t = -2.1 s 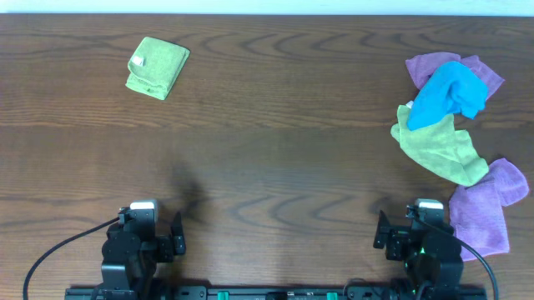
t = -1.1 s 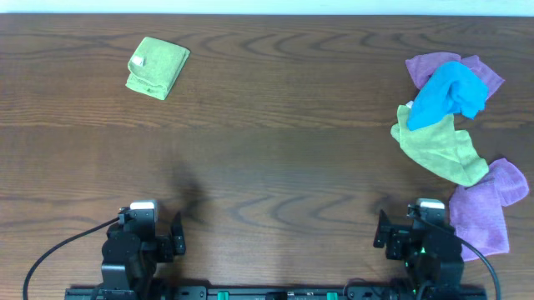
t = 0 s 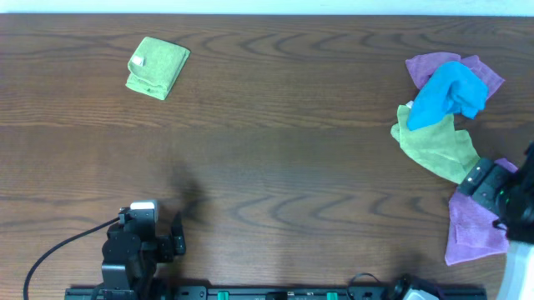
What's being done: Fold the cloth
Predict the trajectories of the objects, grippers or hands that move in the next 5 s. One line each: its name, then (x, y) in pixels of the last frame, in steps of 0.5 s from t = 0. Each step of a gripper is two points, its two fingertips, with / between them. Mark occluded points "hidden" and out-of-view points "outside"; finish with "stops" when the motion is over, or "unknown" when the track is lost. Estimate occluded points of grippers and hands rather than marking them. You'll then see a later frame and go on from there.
purple cloth with white tag: (486, 208) (486, 208) (486, 208) (485, 209) (481, 208) (431, 162) (390, 126) (301, 136) (274, 150) stops
robot's right gripper: (477, 178)/(528, 211) (475, 169)/(525, 192) (465, 186)/(503, 213) (460, 177)/(494, 204) (466, 197)/(467, 198) (443, 145)/(443, 145) (399, 110)/(399, 110) (298, 130)/(298, 130) (280, 139)/(303, 128) (291, 174)/(320, 159) (294, 180)/(322, 165)

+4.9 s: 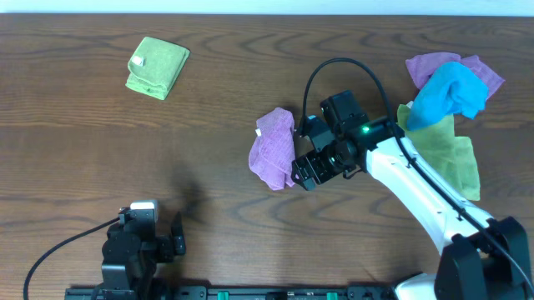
purple cloth with white tag: (274, 150) (274, 150) (274, 150) (274, 150) (274, 150) (283, 147) (306, 150) (318, 154) (318, 154) (318, 154) (313, 155)
robot's right gripper: (293, 179)/(322, 164) (295, 176)/(324, 160) (295, 182)/(320, 167) (290, 180)/(310, 167) (296, 180)/(296, 180) (309, 173)/(309, 173) (362, 160)/(368, 158) (336, 158)/(352, 154) (299, 152)/(313, 145) (298, 152)/(307, 147) (301, 152)/(312, 146)

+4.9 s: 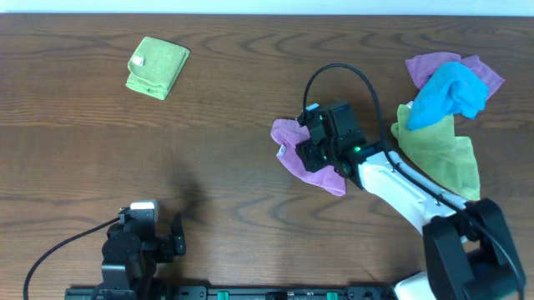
purple cloth with white tag: (318, 154) (294, 160) (249, 181) (270, 152) (294, 125) (295, 123) (295, 123) (295, 123) (295, 123) (296, 127) (299, 137)
robot's left gripper: (136, 215)/(178, 215) (136, 215)/(178, 215) (136, 215)/(178, 215) (136, 215)/(178, 215) (136, 215)/(178, 215) (136, 215)/(178, 215) (136, 215)/(178, 215) (136, 215)/(178, 215) (156, 208)/(196, 215) (162, 200)/(200, 205) (187, 172)/(220, 171)
robot's right gripper: (297, 151)/(315, 142) (289, 149)/(289, 149) (256, 149)/(259, 146) (280, 113)/(280, 113) (327, 91)/(353, 87) (324, 145)/(349, 146) (318, 150)/(339, 157) (318, 156)/(331, 162) (317, 155)/(328, 160) (318, 160)/(318, 160) (333, 146)/(333, 146)

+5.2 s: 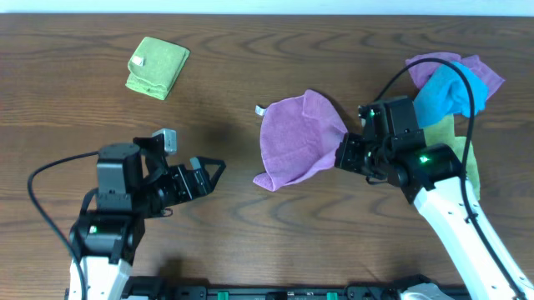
purple cloth with white tag: (300, 140) (313, 154) (321, 163) stops
robot's left gripper: (195, 172)/(223, 164) (208, 184)/(229, 162) (210, 185)/(230, 161) (212, 185)/(232, 162) (214, 186)/(233, 163) (214, 186)/(233, 163) (214, 186)/(233, 163) (213, 186)/(233, 163) (217, 188)/(237, 165) (246, 202)/(271, 181) (270, 218)/(293, 194)
robot's right gripper: (339, 154)/(339, 154) (373, 169)/(382, 172) (360, 132)/(381, 136) (314, 132)/(337, 129) (306, 124)/(326, 121) (312, 126)/(324, 124) (332, 113)/(332, 113) (362, 95)/(380, 95) (365, 131)/(402, 133) (380, 158)/(409, 173) (376, 160)/(402, 177)

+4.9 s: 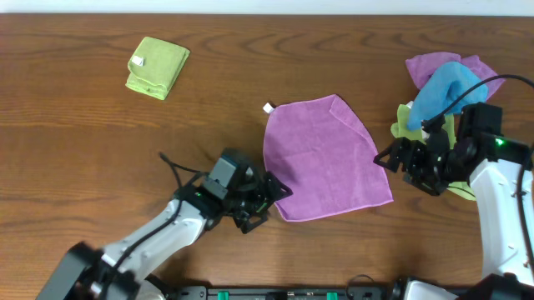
purple cloth with white tag: (323, 160) (323, 160) (320, 161) (305, 168) (293, 175) (291, 178) (291, 178) (291, 178) (291, 178) (294, 178) (297, 181)
robot's left gripper: (267, 217)/(291, 193) (283, 220)/(302, 194) (291, 207)/(292, 206) (253, 213)/(253, 213) (239, 219)/(239, 219) (237, 224)/(238, 224) stops
robot's right gripper: (376, 160)/(402, 177) (376, 160)/(402, 177) (377, 161)/(405, 178) (357, 144)/(385, 145) (306, 148)/(334, 137) (309, 138)/(332, 131) (302, 136)/(319, 129) (304, 133)/(320, 127) (319, 127)/(319, 127) (351, 122)/(360, 121) (356, 130)/(381, 127)

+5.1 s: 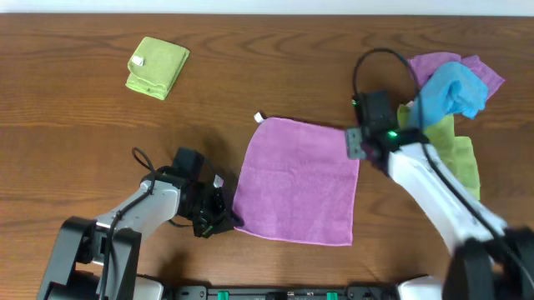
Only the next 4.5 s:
purple cloth with white tag: (298, 182) (300, 183) (300, 183) (300, 183) (300, 183) (302, 181) (311, 170) (312, 167) (314, 164) (316, 163)
robot's left gripper: (242, 225)/(242, 224) (242, 223)/(243, 222) (243, 222)/(243, 222) (244, 220)/(244, 220) (244, 220)/(245, 219) (247, 209)/(248, 209) (252, 174)/(252, 174) (252, 168)/(253, 168) (258, 143)/(259, 143) (258, 139)/(258, 139)
robot's right gripper: (356, 139)/(383, 137) (359, 136)/(389, 142) (363, 129)/(400, 132) (347, 206)/(379, 221) (331, 228)/(350, 242) (339, 230)/(339, 230) (355, 212)/(355, 212) (373, 196)/(373, 196) (374, 163)/(374, 163) (373, 157)/(373, 157)

